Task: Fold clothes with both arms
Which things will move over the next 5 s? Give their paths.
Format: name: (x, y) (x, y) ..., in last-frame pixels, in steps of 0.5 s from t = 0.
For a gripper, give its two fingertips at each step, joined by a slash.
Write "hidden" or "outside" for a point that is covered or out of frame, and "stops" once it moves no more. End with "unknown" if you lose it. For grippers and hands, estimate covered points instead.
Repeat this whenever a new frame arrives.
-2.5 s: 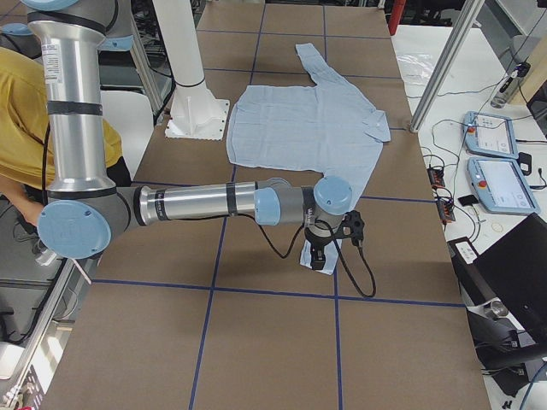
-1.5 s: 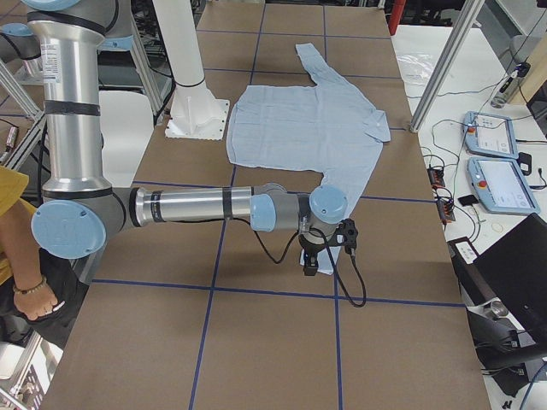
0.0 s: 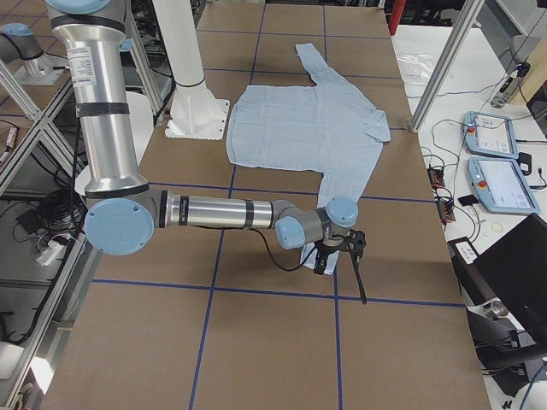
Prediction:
light blue shirt: (314, 139) (314, 139) (314, 139) (314, 139) (314, 139) (314, 139) (313, 137) (313, 135) (312, 132) (311, 130) (310, 127)
robot's right gripper: (321, 246)/(317, 270) (321, 252)/(316, 276) (318, 251)/(312, 275) (314, 248)/(307, 270) (312, 250)/(306, 269) (311, 254)/(306, 267) (310, 256)/(310, 257) (324, 227)/(323, 228) (338, 181)/(338, 182) (342, 137)/(342, 138) (340, 110)/(340, 110)

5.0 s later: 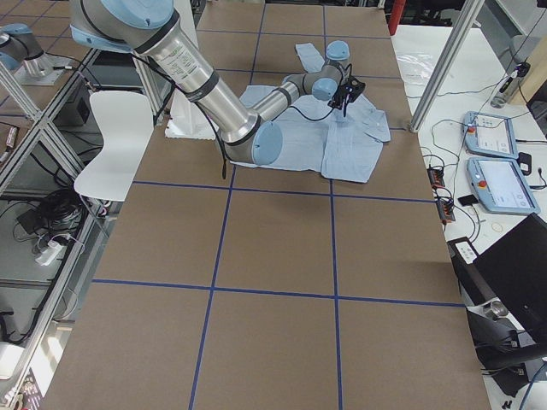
robot's left gripper: outside outside outside outside outside (309, 10)/(306, 15) (303, 27)/(302, 32) (300, 37)/(299, 42) (298, 42)/(298, 47) stops
robot's right gripper: (340, 108)/(339, 108) (337, 98)/(337, 98) (336, 98)/(336, 98) (336, 94)/(332, 98) (337, 96)/(327, 108) (341, 117)/(327, 131) (339, 133)/(326, 148) stops

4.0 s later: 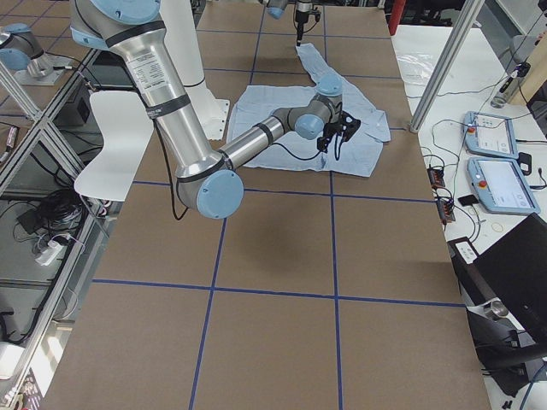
robot's left gripper: (298, 42)/(298, 47) (297, 43)/(297, 48) (297, 44)/(297, 48) (297, 46)/(297, 46) (306, 46)/(306, 46) (324, 56)/(324, 56) (323, 81)/(323, 81) (315, 111)/(315, 111) (313, 118)/(317, 119) (305, 107)/(314, 107) (291, 81)/(297, 79)
robot's right gripper: (339, 136)/(326, 152) (339, 137)/(326, 152) (338, 136)/(325, 152) (338, 136)/(325, 152) (339, 137)/(326, 153) (336, 152)/(323, 168) (334, 172)/(322, 190) (334, 177)/(322, 196) (333, 178)/(321, 197) (329, 173)/(317, 191) (298, 151)/(286, 167)

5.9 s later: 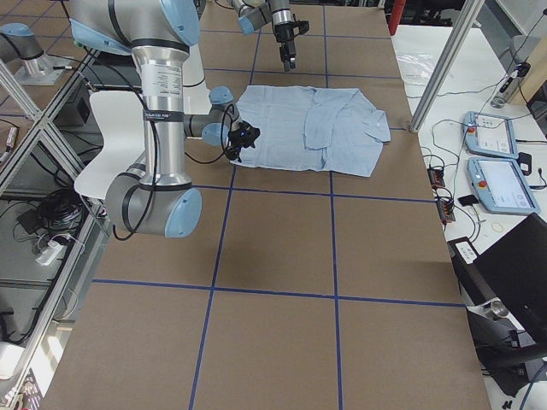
robot's left gripper: (288, 72)/(293, 69) (288, 69)/(293, 66) (288, 68)/(293, 65) (287, 67)/(292, 64) (287, 67)/(292, 63) (280, 69)/(286, 67) (258, 77)/(263, 82) (248, 78)/(252, 85) (245, 82)/(248, 88) stops
robot's right gripper: (253, 149)/(240, 162) (244, 152)/(231, 163) (241, 157)/(231, 166) (239, 159)/(231, 166) (236, 161)/(234, 163) (235, 159)/(235, 159) (233, 157)/(233, 157) (233, 157)/(233, 157) (233, 157)/(233, 157) (233, 161)/(233, 161) (232, 163)/(232, 163)

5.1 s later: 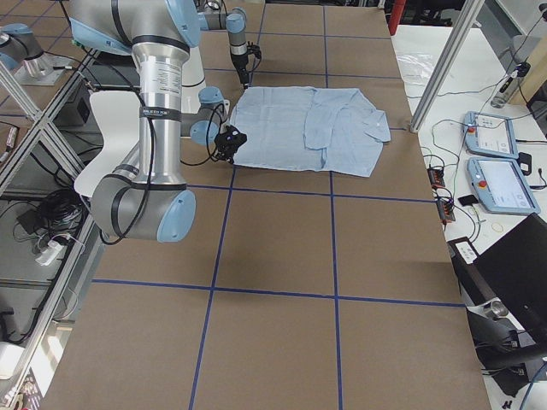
light blue shirt: (308, 130) (308, 130) (308, 130) (308, 130) (308, 130) (306, 127) (310, 126) (318, 127) (326, 128) (331, 128) (334, 129)
robot's left gripper: (243, 84)/(246, 89) (243, 85)/(246, 90) (245, 87)/(248, 92) (248, 89)/(250, 93) (249, 89)/(249, 89) (245, 80)/(245, 80) (250, 64)/(250, 64) (268, 60)/(268, 60) (292, 64)/(292, 64) (315, 69)/(315, 69) (327, 76)/(327, 76)
robot's right gripper: (232, 163)/(232, 163) (232, 164)/(232, 164) (232, 164)/(232, 164) (232, 165)/(232, 165) (232, 164)/(232, 164) (231, 158)/(231, 158) (241, 148)/(241, 148) (263, 139)/(263, 139) (293, 139)/(293, 139) (316, 145)/(316, 145) (338, 151)/(338, 151)

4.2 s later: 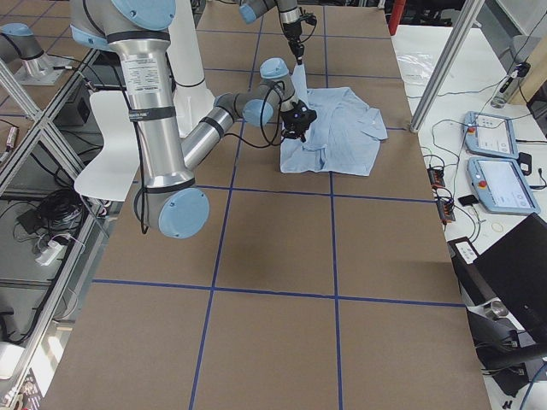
robot's left gripper: (301, 65)/(301, 65) (322, 74)/(322, 74) (331, 79)/(331, 79) (335, 86)/(336, 86) (341, 87)/(341, 87) (348, 87)/(348, 87) (350, 86)/(351, 86) (352, 82)/(355, 84) (354, 77)/(358, 80) stops
robot's right gripper: (304, 141)/(304, 141) (326, 147)/(326, 147) (346, 155)/(346, 155) (358, 164)/(358, 164) (364, 163)/(364, 163) (364, 166)/(364, 166) (364, 166)/(364, 166) (369, 156)/(357, 164) (334, 154)/(318, 166) (316, 159)/(300, 170) (312, 165)/(300, 173)

